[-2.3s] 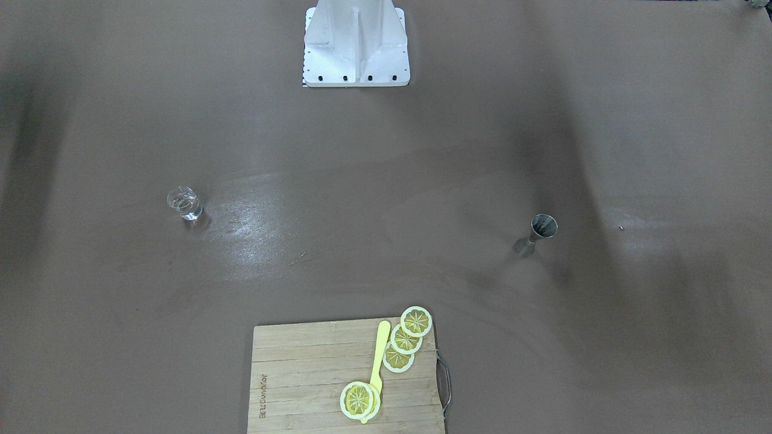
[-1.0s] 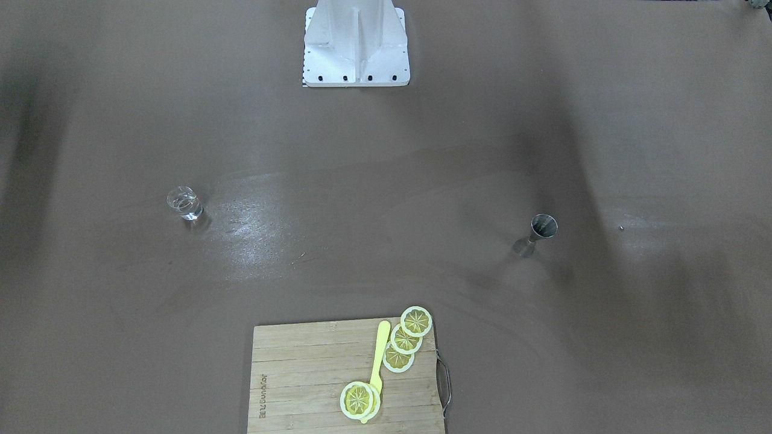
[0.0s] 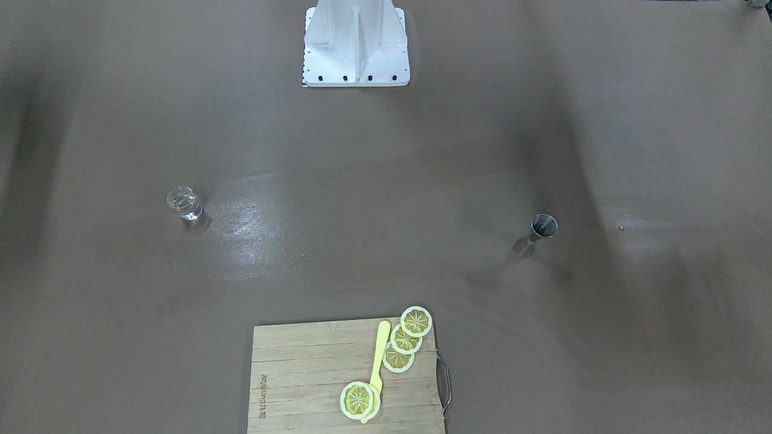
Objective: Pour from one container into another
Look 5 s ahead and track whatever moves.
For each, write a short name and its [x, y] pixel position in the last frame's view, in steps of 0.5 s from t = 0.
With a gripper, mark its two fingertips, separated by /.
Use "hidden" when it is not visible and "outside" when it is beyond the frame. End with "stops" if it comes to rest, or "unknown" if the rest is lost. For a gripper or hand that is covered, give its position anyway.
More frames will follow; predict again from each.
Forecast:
robot's right gripper: outside outside outside outside outside outside outside outside [8, 193]/outside [39, 201]/outside [58, 196]/[10, 233]

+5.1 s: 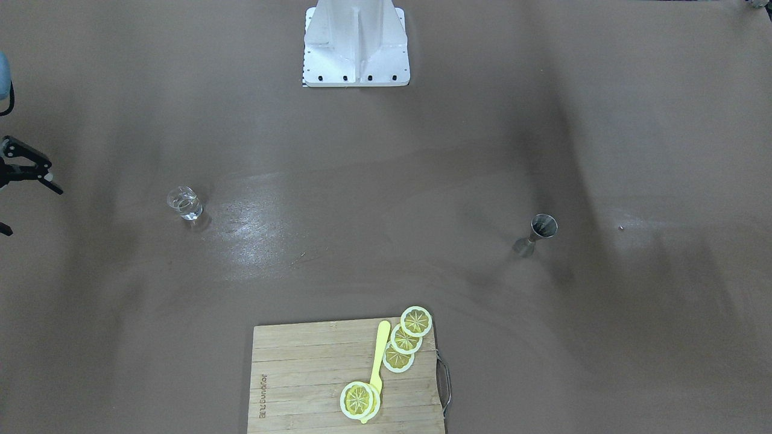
robot's left gripper: outside outside outside outside outside outside outside outside outside outside outside/[765, 172]
robot's right gripper: [63, 195]/[17, 232] [99, 188]/[62, 229] [123, 180]/[94, 222] [123, 177]/[96, 219] [126, 173]/[104, 213] [149, 172]/[132, 211] [166, 180]/[154, 219] [175, 178]/[164, 216] [180, 183]/[169, 221] [185, 189]/[174, 227] [188, 189]/[178, 226]

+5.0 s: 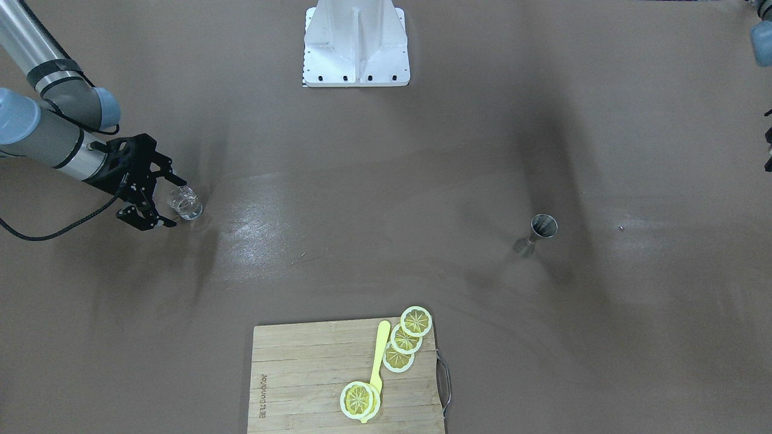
small clear glass cup: [186, 204] [186, 204] [186, 204] [185, 204] [184, 204] [181, 205] [166, 212] [151, 218] [143, 223] stops
robot's left gripper: outside/[769, 171] outside/[724, 184] [742, 212]/[685, 193] [738, 212]/[680, 193] [721, 208]/[665, 189] [712, 207]/[661, 186] [698, 208]/[646, 192] [640, 175]/[592, 167] [621, 175]/[577, 172] [603, 189]/[563, 191] [589, 199]/[550, 204]
robot's right gripper: [188, 189]/[178, 226] [196, 192]/[187, 230] [197, 195]/[188, 229] [197, 197]/[189, 227] [197, 199]/[190, 225] [197, 202]/[191, 222] [187, 206]/[180, 226] [166, 217]/[155, 238] [161, 218]/[149, 240] [160, 226]/[148, 250] [159, 223]/[147, 248]

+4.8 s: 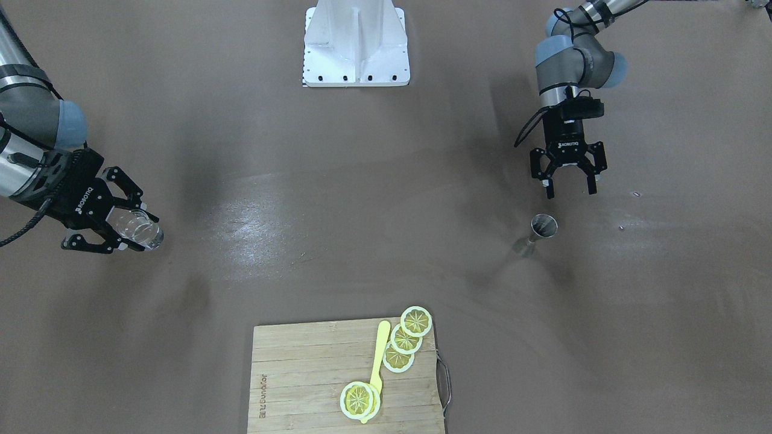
small clear glass cup: [139, 229] [146, 220] [154, 210] [160, 203] [167, 196] [172, 190] [174, 187] [177, 185] [179, 181] [179, 175] [180, 169]
steel double-cone jigger: [536, 235] [536, 235] [536, 235] [536, 235] [536, 235] [527, 230] [501, 213] [475, 196] [456, 181] [451, 171] [446, 161]
robot's left gripper: [592, 195]/[553, 199] [581, 212]/[544, 218] [561, 229]/[525, 235] [554, 234]/[518, 239] [552, 242]/[521, 248] [544, 248]/[525, 252] [534, 248]/[525, 250] [504, 233]/[494, 233] [454, 198]/[444, 197] [452, 184]/[442, 183] [451, 180]/[440, 179]
robot's right gripper: [159, 226]/[146, 251] [164, 218]/[151, 243] [173, 207]/[160, 232] [177, 200]/[164, 225] [187, 192]/[174, 217] [191, 191]/[178, 215] [192, 191]/[179, 215] [191, 191]/[178, 216] [198, 181]/[185, 205] [199, 171]/[186, 195] [195, 171]/[182, 195]

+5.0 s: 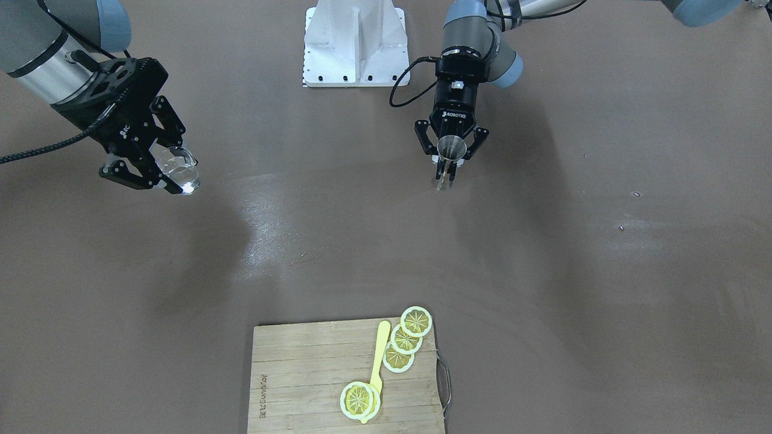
small clear glass cup: [179, 170] [193, 164] [207, 158] [226, 152] [251, 146] [268, 141] [282, 136] [293, 135] [303, 139] [307, 144] [310, 149]
steel double-cone jigger: [448, 162] [428, 155] [408, 149] [386, 152] [362, 164] [351, 168] stops
robot's left gripper: [451, 181]/[440, 180] [447, 173]/[437, 171] [416, 165]/[406, 163] [390, 172]/[380, 170] [366, 189]/[356, 187] [352, 189]/[343, 187] stops
robot's right gripper: [196, 171]/[182, 195] [194, 170]/[182, 194] [215, 162]/[205, 186] [241, 156]/[233, 179] [262, 148]/[255, 172] [282, 140]/[277, 164] [293, 135]/[288, 159] [301, 138]/[296, 162] [306, 140]/[301, 164] [310, 147]/[305, 171] [308, 148]/[302, 172]

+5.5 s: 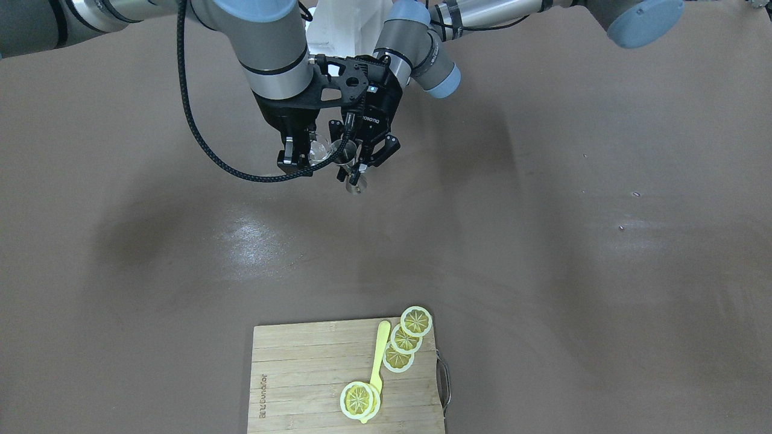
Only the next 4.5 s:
robot's right gripper: [314, 153]/[309, 178] [318, 152]/[314, 177] [314, 145]/[310, 170] [310, 139]/[306, 165] [314, 142]/[310, 169] [314, 142]/[310, 169] [314, 138]/[309, 165] [316, 138]/[312, 165] [315, 136]/[313, 163] [297, 131]/[294, 158]

